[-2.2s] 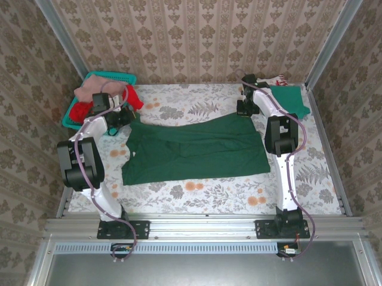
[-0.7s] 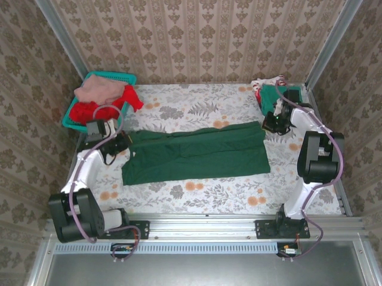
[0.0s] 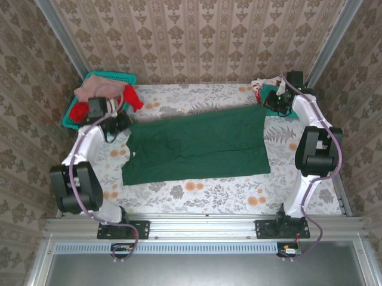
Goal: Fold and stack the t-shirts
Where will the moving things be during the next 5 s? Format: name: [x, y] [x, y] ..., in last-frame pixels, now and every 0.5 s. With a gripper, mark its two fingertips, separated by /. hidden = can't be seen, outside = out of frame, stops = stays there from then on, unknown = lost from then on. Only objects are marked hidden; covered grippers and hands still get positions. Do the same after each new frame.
robot's left gripper: [129, 123]/[129, 123] [132, 141]/[132, 141] [132, 156]/[132, 155] [130, 135]/[130, 135] [132, 137]/[132, 137] [131, 149]/[131, 149] [132, 155]/[132, 155] [132, 157]/[132, 157] [132, 159]/[132, 158] [132, 159]/[132, 159] [124, 153]/[135, 147]
robot's right gripper: [265, 105]/[266, 106] [262, 117]/[262, 117] [261, 133]/[262, 134] [264, 111]/[264, 111] [261, 112]/[261, 112] [259, 128]/[260, 128] [259, 135]/[259, 136] [260, 138]/[260, 139] [261, 141]/[265, 144] [238, 135]/[241, 136] [240, 143]/[244, 144]

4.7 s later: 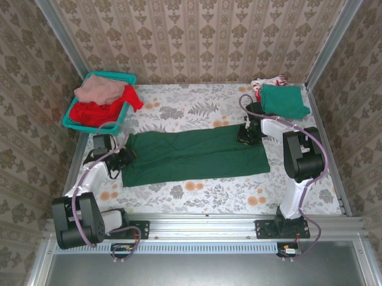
robot's left gripper: [127, 159]/[133, 156] [136, 141]/[148, 137] [154, 141]/[164, 141] [158, 139]/[161, 139] [160, 161]/[164, 161] [137, 155]/[157, 148] [134, 153]/[141, 150] [141, 156]/[142, 156] [141, 170]/[142, 170] [130, 174]/[143, 167] [140, 170]/[144, 168]
robot's right gripper: [239, 141]/[243, 142] [240, 140]/[244, 141] [242, 141]/[246, 142] [242, 141]/[246, 143] [242, 143]/[246, 144] [240, 143]/[245, 144] [240, 143]/[245, 144] [239, 142]/[244, 144] [210, 146]/[215, 145] [163, 165]/[170, 163] [166, 164]/[170, 163]

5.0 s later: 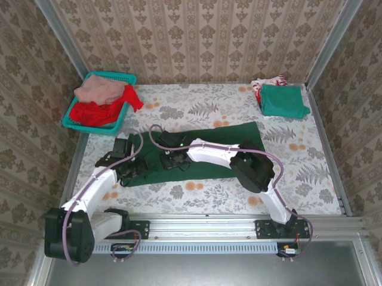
robot's left gripper: [140, 169]/[145, 167] [132, 183]/[137, 181] [133, 156]/[143, 152] [159, 143]/[166, 140] [163, 123]/[171, 119] [184, 111]/[192, 108] [193, 102]/[205, 96] [177, 104]/[194, 98] [198, 105]/[211, 101] [196, 108]/[211, 104] [157, 145]/[173, 140]
robot's right gripper: [166, 164]/[170, 163] [175, 167]/[180, 165] [187, 162]/[194, 160] [210, 167]/[219, 166] [211, 162]/[222, 162] [224, 164]/[234, 164] [211, 169]/[224, 169] [231, 178]/[243, 178] [214, 190]/[227, 191] [219, 171]/[234, 173] [228, 196]/[240, 196]

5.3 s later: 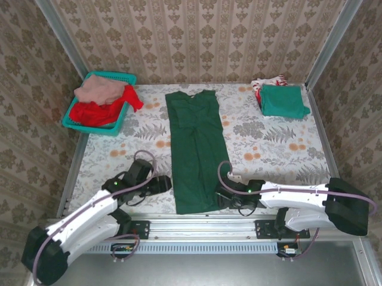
dark green t-shirt: [199, 154] [199, 154] [199, 154] [199, 154] [199, 154] [199, 154] [198, 148] [196, 134] [196, 131] stops
robot's left gripper: [155, 187]/[169, 184] [163, 203]/[177, 201] [164, 202]/[175, 201] [175, 199]/[186, 197] [176, 204]/[184, 203] [178, 205]/[179, 205] [175, 192]/[175, 192] [173, 153]/[174, 153] [173, 142]/[173, 142] [173, 139]/[173, 139] [169, 140]/[173, 137]
robot's right gripper: [222, 201]/[234, 201] [228, 198]/[241, 199] [230, 197]/[242, 198] [231, 198]/[241, 198] [232, 198]/[240, 198] [224, 197]/[228, 198] [225, 186]/[226, 186] [217, 149]/[218, 149] [214, 136]/[215, 136] [218, 131]/[218, 132] [216, 127]/[223, 129]

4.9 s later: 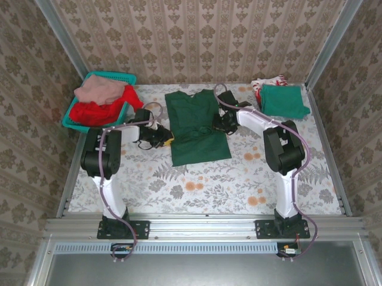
dark green t-shirt: [196, 129] [196, 128] [196, 128] [196, 127] [196, 127] [196, 127] [196, 128] [196, 130] [197, 137] stops
robot's left gripper: [172, 140]/[173, 138] [167, 133]/[173, 130] [181, 147]/[185, 146] [177, 131]/[182, 129] [180, 127]/[186, 126] [181, 139]/[187, 137] [167, 132]/[177, 129] [163, 158]/[173, 155] [159, 164]/[169, 161] [162, 169]/[169, 166] [165, 168]/[168, 166]
robot's right gripper: [215, 128]/[219, 129] [221, 128]/[227, 129] [211, 132]/[215, 133] [210, 125]/[216, 125] [206, 125]/[212, 125] [210, 137]/[216, 137] [207, 142]/[215, 142] [204, 159]/[211, 158] [212, 165]/[222, 165] [216, 176]/[225, 177] [215, 176]/[225, 176]

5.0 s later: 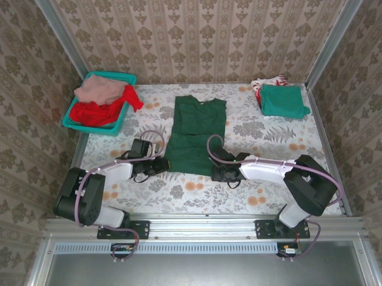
dark green t-shirt: [197, 137] [197, 138] [196, 140] [194, 142] [194, 143] [194, 143] [194, 143] [194, 143] [194, 136] [193, 127] [193, 125]
robot's left gripper: [165, 168]/[168, 166] [170, 168]/[171, 168] [172, 170]/[172, 170] [169, 175]/[169, 175] [170, 178]/[170, 178] [171, 178]/[171, 178] [171, 177]/[172, 177] [171, 178]/[172, 178] [170, 160]/[170, 160] [162, 132]/[162, 132] [166, 110]/[166, 110]
robot's right gripper: [215, 176]/[225, 176] [222, 176]/[224, 176] [221, 172]/[221, 172] [222, 173]/[224, 173] [216, 175]/[228, 176] [213, 176]/[225, 176] [215, 177]/[226, 177] [222, 178]/[224, 178] [224, 160]/[225, 160] [220, 121]/[220, 121] [219, 106]/[219, 106]

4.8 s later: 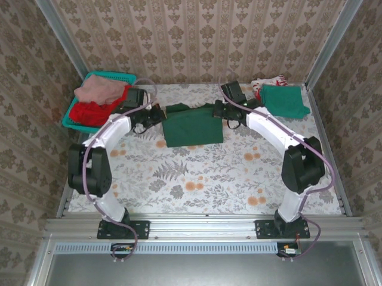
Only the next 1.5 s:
robot's left gripper: [164, 118]/[164, 118] [168, 110]/[168, 110] [162, 107]/[167, 104] [182, 108]/[187, 106]
robot's right gripper: [218, 111]/[219, 111] [217, 103]/[218, 103] [216, 102]/[222, 103] [201, 103]/[207, 104]

